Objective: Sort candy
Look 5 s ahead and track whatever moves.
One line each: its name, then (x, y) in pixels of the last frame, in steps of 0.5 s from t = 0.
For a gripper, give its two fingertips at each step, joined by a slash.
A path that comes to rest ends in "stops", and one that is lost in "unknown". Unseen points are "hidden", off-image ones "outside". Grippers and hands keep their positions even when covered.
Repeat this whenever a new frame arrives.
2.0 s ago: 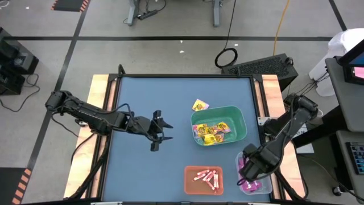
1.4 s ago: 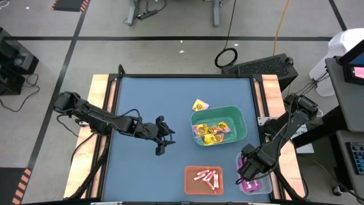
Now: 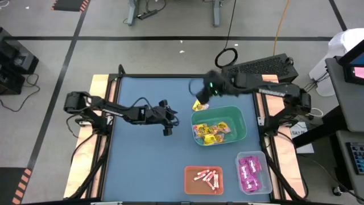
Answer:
yellow and pink candy packet: (200, 105) (200, 105) (200, 105) (200, 105) (200, 105) (198, 105) (194, 104) (193, 115) (193, 128) (193, 142) (192, 141)
robot's left gripper: (177, 112)/(179, 121) (175, 110)/(175, 119) (172, 113)/(171, 121) (172, 112)/(171, 120) (174, 111)/(172, 119) (174, 111)/(173, 119) (174, 111)/(173, 119) (174, 107)/(174, 115) (178, 124)/(176, 134) (178, 137)/(175, 148) (182, 147)/(177, 158)
robot's right gripper: (204, 90)/(208, 87) (196, 95)/(200, 93) (195, 101)/(199, 100) (196, 101)/(200, 100) (196, 102)/(200, 101) (196, 102)/(196, 102) (188, 99)/(188, 99) (188, 98)/(188, 98) (187, 116)/(187, 116) (191, 140)/(191, 140) (181, 148)/(181, 148)

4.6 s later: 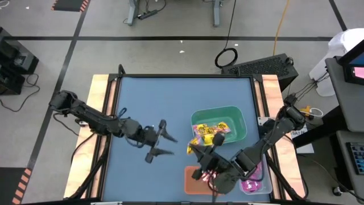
yellow and pink candy packet: (193, 145) (192, 141) (190, 136) (190, 132) (189, 132) (191, 134) (187, 130) (181, 124) (177, 122) (175, 137) (176, 126)
robot's left gripper: (178, 142)/(174, 153) (182, 146)/(177, 157) (184, 140)/(180, 151) (186, 137)/(184, 147) (186, 137)/(185, 144) (186, 139)/(186, 139) (186, 139)/(186, 140) (172, 123)/(172, 123) (171, 128)/(171, 128) (171, 140)/(171, 140) (172, 139)/(172, 139)
robot's right gripper: (190, 143)/(190, 143) (185, 140)/(185, 140) (187, 136)/(187, 136) (184, 132)/(184, 132) (184, 133)/(184, 133) (185, 135)/(185, 135) (186, 149)/(189, 144) (195, 160)/(199, 152) (194, 158)/(198, 151) stops

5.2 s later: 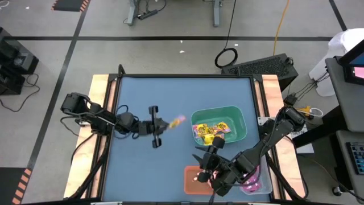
yellow and pink candy packet: (177, 121) (179, 118) (177, 129) (176, 137) (176, 140) (176, 140) (184, 143) (205, 153) (231, 165) hidden hidden
robot's left gripper: (173, 129)/(173, 129) (174, 124)/(174, 125) (171, 139)/(171, 140) (171, 142)/(170, 143) (171, 143)/(171, 144) (171, 143)/(171, 144) (173, 139)/(172, 142) (174, 136)/(171, 144) (175, 137)/(172, 146) (176, 137)/(175, 143) (178, 132)/(178, 138)
robot's right gripper: (193, 153)/(196, 147) (187, 144)/(190, 138) (191, 146)/(194, 140) (188, 139)/(192, 128) (178, 142)/(180, 130) (176, 140)/(177, 135) (179, 142)/(179, 141) (212, 155)/(212, 155) (234, 163)/(234, 163) (234, 143)/(234, 143) (221, 127)/(221, 127)

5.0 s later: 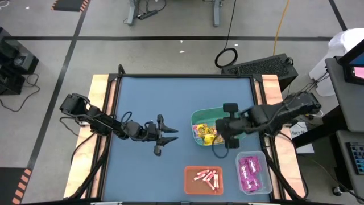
yellow and pink candy packet: hidden (217, 131) (212, 130) stops
robot's left gripper: (178, 132)/(178, 138) (180, 128)/(180, 134) (181, 123)/(181, 128) (177, 125)/(176, 128) (169, 122)/(169, 122) (164, 122)/(164, 122) (156, 120)/(156, 120) (151, 122)/(151, 122) (149, 124)/(149, 124) (149, 123)/(149, 123) (146, 124)/(146, 124)
robot's right gripper: (221, 127)/(221, 127) (214, 127)/(214, 127) (215, 125)/(216, 121) (210, 128)/(210, 124) (216, 126)/(216, 126) (222, 133)/(222, 133) (227, 131)/(227, 131) (229, 134)/(229, 134) (229, 134)/(229, 134) (229, 135)/(229, 135) (231, 132)/(231, 132)

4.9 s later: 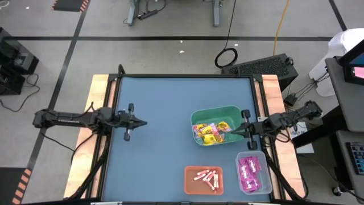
robot's right gripper: (231, 133)/(231, 133) (229, 126)/(229, 126) (228, 125)/(228, 125) (228, 123)/(228, 123) (228, 119)/(228, 119) stops

